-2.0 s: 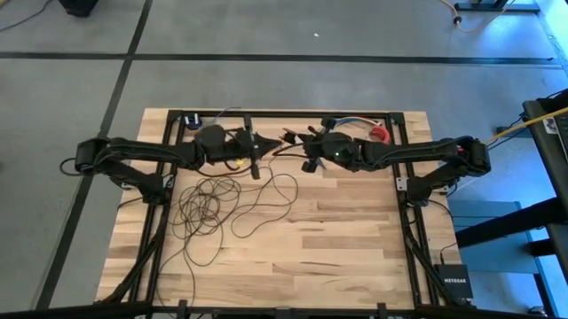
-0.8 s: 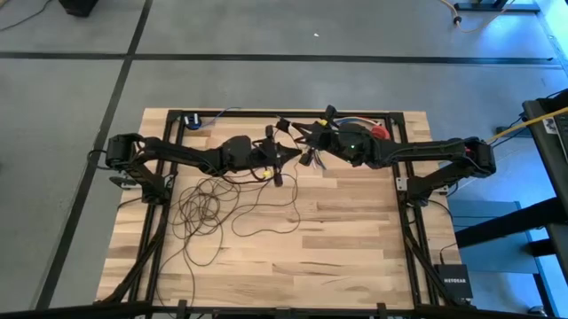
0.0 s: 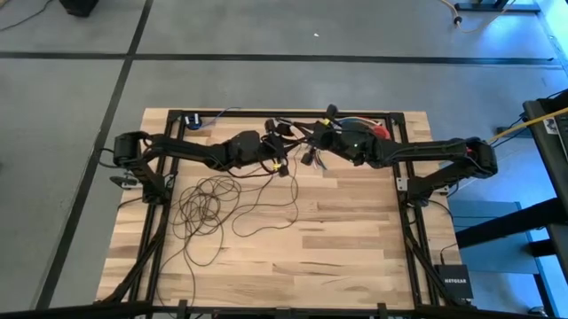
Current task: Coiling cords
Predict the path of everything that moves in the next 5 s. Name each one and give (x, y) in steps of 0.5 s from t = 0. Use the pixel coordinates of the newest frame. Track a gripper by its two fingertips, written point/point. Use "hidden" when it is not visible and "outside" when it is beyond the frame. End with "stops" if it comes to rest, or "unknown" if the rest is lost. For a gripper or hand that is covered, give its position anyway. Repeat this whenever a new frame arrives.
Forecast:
robot's left gripper: (301, 143)/(301, 143) (297, 143)/(297, 145) (296, 141)/(297, 147) (290, 143)/(290, 143) (277, 130)/(277, 130) (267, 123)/(267, 123) (275, 125)/(275, 125) (286, 133)/(286, 133) (298, 149)/(298, 149) (294, 144)/(295, 149) (281, 148)/(283, 155)
robot's right gripper: (293, 124)/(293, 124) (297, 124)/(297, 124) (300, 123)/(300, 123) (306, 122)/(306, 122) (311, 138)/(311, 138) (318, 140)/(318, 140) (310, 139)/(310, 139) (299, 133)/(299, 133) (295, 125)/(295, 125) stops

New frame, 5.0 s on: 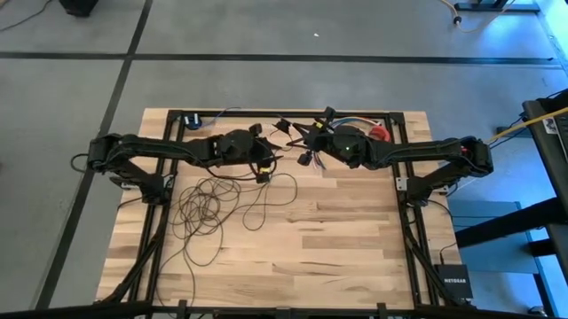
robot's left gripper: (281, 148)/(283, 155) (283, 151)/(284, 159) (276, 148)/(278, 158) (276, 148)/(277, 157) (278, 152)/(279, 161) (278, 143)/(279, 151) (273, 140)/(275, 148) (276, 139)/(278, 149) (291, 136)/(294, 145) (298, 137)/(300, 145) (299, 138)/(300, 142)
robot's right gripper: (294, 124)/(294, 124) (294, 125)/(294, 124) (295, 125)/(295, 125) (296, 118)/(297, 118) (296, 121)/(296, 121) (296, 113)/(296, 112) (297, 116)/(297, 116) stops

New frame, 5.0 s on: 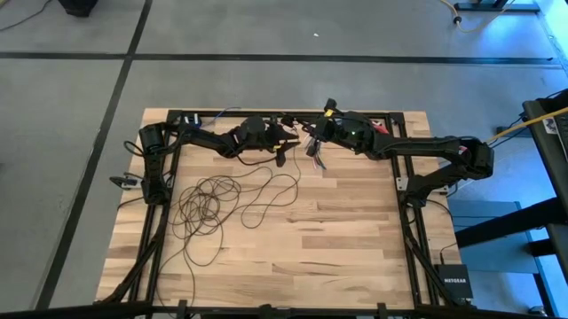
robot's left gripper: (299, 138)/(300, 142) (292, 133)/(292, 134) (273, 124)/(273, 124) (254, 99)/(254, 100) (265, 103)/(265, 103) (283, 123)/(283, 124) (306, 134)/(306, 134) (310, 140)/(310, 140) (300, 128)/(301, 128) (308, 131)/(308, 132) (307, 138)/(307, 138)

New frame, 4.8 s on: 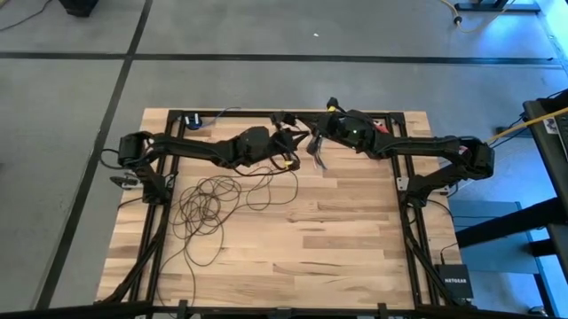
robot's left gripper: (308, 134)/(308, 134) (301, 132)/(301, 132) (301, 128)/(303, 133) (298, 137)/(300, 144) (287, 140)/(290, 148) (291, 136)/(295, 143) (294, 136)/(296, 142) (284, 132)/(284, 132) (268, 121)/(268, 121) (257, 108)/(257, 108) (265, 112)/(265, 112)

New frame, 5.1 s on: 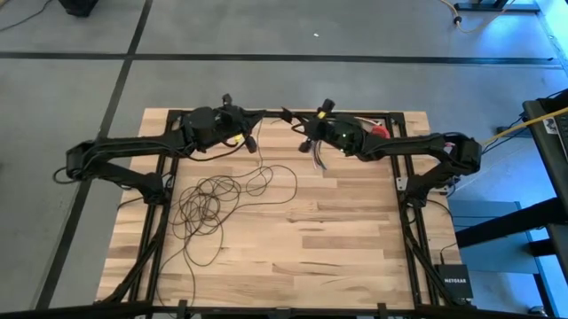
robot's left gripper: (267, 113)/(267, 113) (290, 124)/(290, 124) (296, 129)/(296, 129) (287, 131)/(288, 132) (283, 129)/(285, 134) (284, 145)/(285, 154) (290, 150)/(292, 158) (290, 149)/(291, 154) (290, 150)/(291, 157) (291, 149)/(293, 155) (278, 141)/(279, 141)

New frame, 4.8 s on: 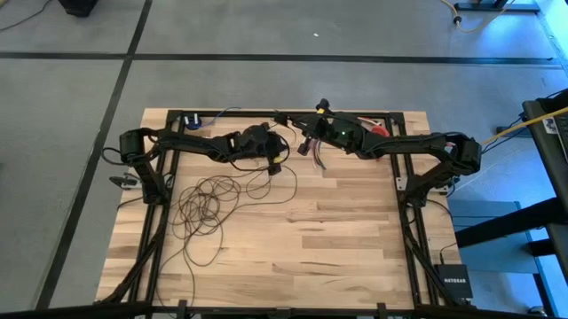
robot's left gripper: (287, 147)/(287, 147) (270, 133)/(270, 133) (252, 111)/(253, 112) (249, 99)/(249, 99) (273, 113)/(273, 113) (294, 134)/(294, 135) (291, 128)/(292, 129) (290, 126)/(293, 134) (285, 129)/(288, 139) (281, 130)/(284, 140) (271, 144)/(274, 154)
robot's right gripper: (290, 118)/(290, 118) (290, 120)/(290, 120) (289, 122)/(289, 122) (289, 121)/(290, 121) (290, 119)/(290, 119) (291, 117)/(291, 117) (291, 117)/(291, 117) (291, 117)/(291, 117) (291, 121)/(292, 120) (299, 124)/(302, 118) (306, 151)/(307, 144)

